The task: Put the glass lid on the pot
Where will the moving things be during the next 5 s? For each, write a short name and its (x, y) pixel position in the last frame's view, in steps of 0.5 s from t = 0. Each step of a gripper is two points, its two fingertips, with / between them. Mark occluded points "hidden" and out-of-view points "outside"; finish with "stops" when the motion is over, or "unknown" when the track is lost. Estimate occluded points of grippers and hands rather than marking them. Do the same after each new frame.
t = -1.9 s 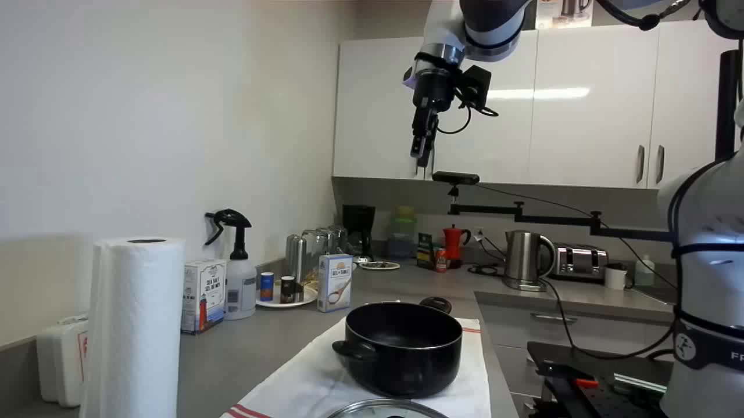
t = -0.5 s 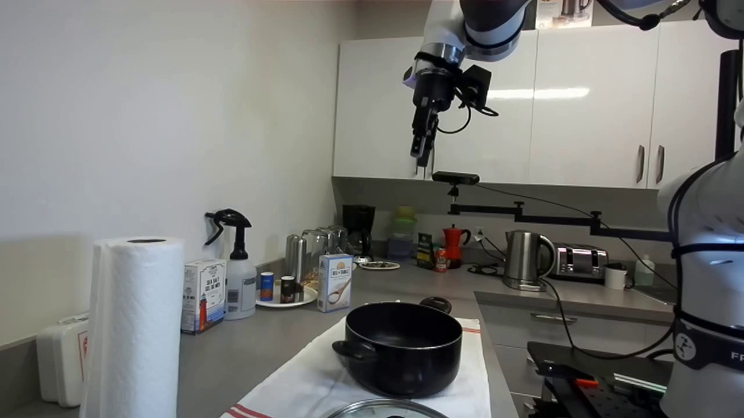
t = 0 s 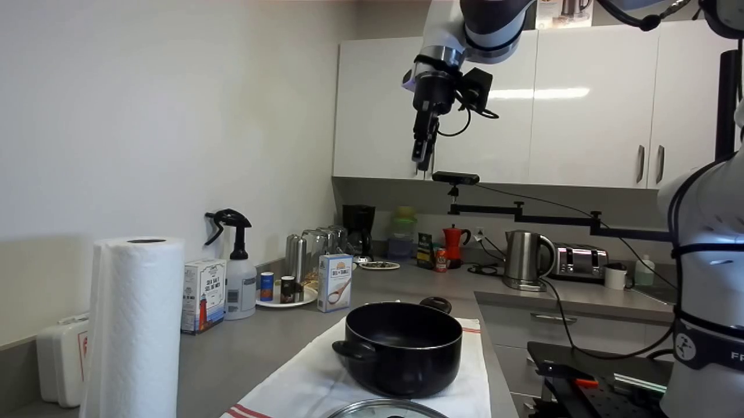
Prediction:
gripper: (422, 170)/(416, 163) (423, 198)/(421, 196) (422, 237)/(424, 243) (412, 284)/(413, 300) (407, 328)/(406, 354) (403, 358)/(399, 389) (398, 388)/outside (405, 413)/outside (398, 408)/outside outside outside

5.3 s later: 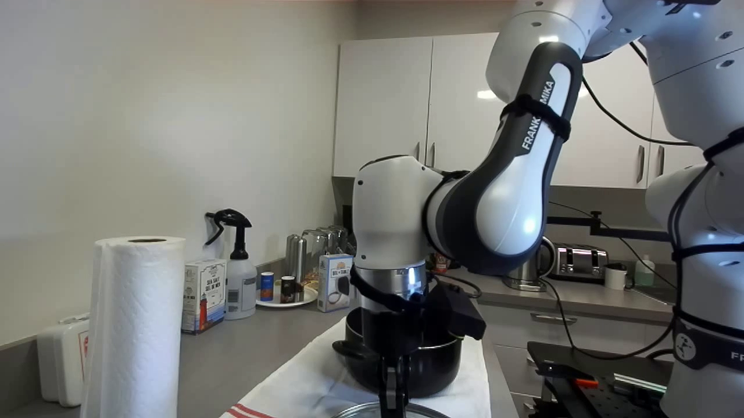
glass lid with black knob: (393, 417) (425, 417) (422, 392) (416, 364) (409, 332) (404, 311) (404, 308) (406, 312) (403, 317) stops
gripper: outside (419, 412)/outside (430, 377)/(437, 401) (416, 332)/(417, 347) (407, 301)/(401, 310) (406, 285)/(397, 291) (407, 284)/(396, 289) (410, 289)/(398, 295) (407, 296)/(394, 302) stops

